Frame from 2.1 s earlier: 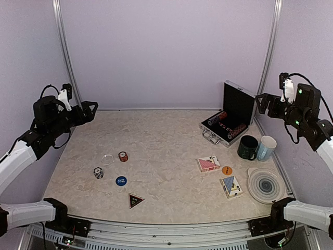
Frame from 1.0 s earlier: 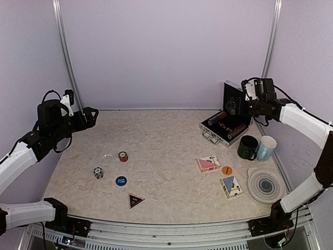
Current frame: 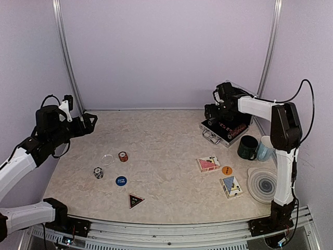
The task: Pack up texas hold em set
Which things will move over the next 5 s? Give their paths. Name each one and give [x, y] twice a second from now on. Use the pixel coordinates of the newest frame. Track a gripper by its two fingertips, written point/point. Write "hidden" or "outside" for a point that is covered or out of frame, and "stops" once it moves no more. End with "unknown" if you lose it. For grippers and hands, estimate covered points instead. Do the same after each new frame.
aluminum poker case: [231, 115] [231, 115] [231, 115] [231, 115] [224, 116] [214, 116] [204, 117] [192, 121] [180, 125] [173, 129] [171, 131]
robot's right gripper: [205, 115]/[222, 115] [200, 113]/[216, 114] [194, 120]/[209, 120] [191, 123]/[205, 123] [189, 125]/[203, 123] [178, 130]/[192, 125] [164, 140]/[175, 132] [155, 149]/[163, 138] [146, 159]/[152, 145] [144, 166]/[147, 151] [147, 175]/[148, 158]

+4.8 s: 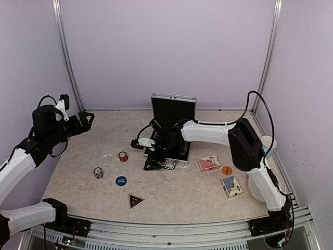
aluminum poker case: [171, 130] [171, 133] [170, 136] [168, 139] [167, 141] [166, 141] [166, 141] [166, 141] [166, 143] [165, 145] [164, 146]
robot's right gripper: [145, 170]/[147, 154] [149, 177]/[150, 161] [151, 182]/[151, 166] [149, 189]/[149, 172] [148, 192]/[149, 173] [164, 186]/[167, 169] [167, 187]/[169, 170] [166, 187]/[168, 171] [163, 190]/[165, 174] [161, 193]/[163, 176] [161, 176]/[167, 156]

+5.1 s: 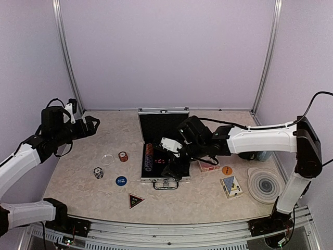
red card deck: [208, 164] [208, 164] [208, 164] [207, 164] [207, 164] [207, 164] [206, 163] [205, 163] [203, 162] [202, 163] [200, 163]
robot's left gripper: [83, 126]/[99, 121] [95, 135]/[112, 133] [98, 137]/[115, 136] stops
robot's right gripper: [162, 175]/[169, 155] [177, 170]/[190, 155] [196, 157]/[214, 150] [199, 161]/[216, 155] [198, 159]/[216, 155] [199, 158]/[217, 157] [196, 160]/[215, 160] [193, 159]/[212, 159] [193, 157]/[213, 157] [190, 160]/[210, 158] [189, 161]/[209, 157]

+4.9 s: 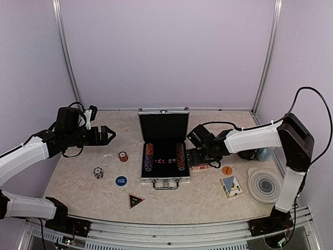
red card deck: [200, 163] [201, 163] [203, 162] [205, 161] [207, 162] [209, 162] [210, 162] [210, 162] [210, 161] [205, 156] [184, 151]
robot's right gripper: [189, 159]/[209, 156] [190, 161]/[209, 158] [192, 161]/[212, 158] [196, 159]/[216, 156] [199, 161]/[219, 158] [201, 161]/[220, 159] [201, 160]/[220, 159] [200, 160]/[219, 159] [200, 160]/[219, 159] [195, 155]/[214, 153] [170, 146]/[190, 143]

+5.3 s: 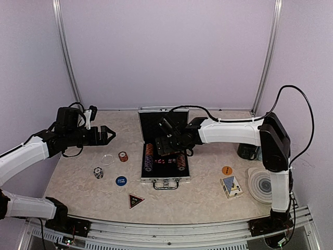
robot's right gripper: [159, 148]/[178, 144] [154, 148]/[174, 144] [153, 149]/[173, 145] [163, 159]/[182, 151] [167, 158]/[186, 149] [166, 158]/[184, 149] [175, 146]/[197, 139] [171, 151]/[191, 145] [164, 154]/[183, 147] [169, 156]/[189, 148] [199, 164]/[220, 158]

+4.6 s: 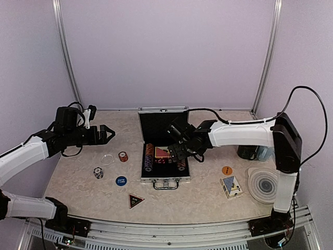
blue card deck: [231, 186] [231, 186] [231, 186] [231, 186] [231, 186] [225, 181] [214, 170] [186, 152] [165, 160] [164, 164] [164, 165]
robot's right gripper: [175, 153]/[195, 146] [208, 171]/[230, 165] [223, 182]/[245, 178] [221, 185]/[242, 182] [221, 188]/[240, 184] [223, 187]/[237, 184] [207, 172]/[220, 167] [180, 155]/[191, 146] [165, 167]/[170, 154] [163, 170]/[166, 156] [163, 174]/[166, 159]

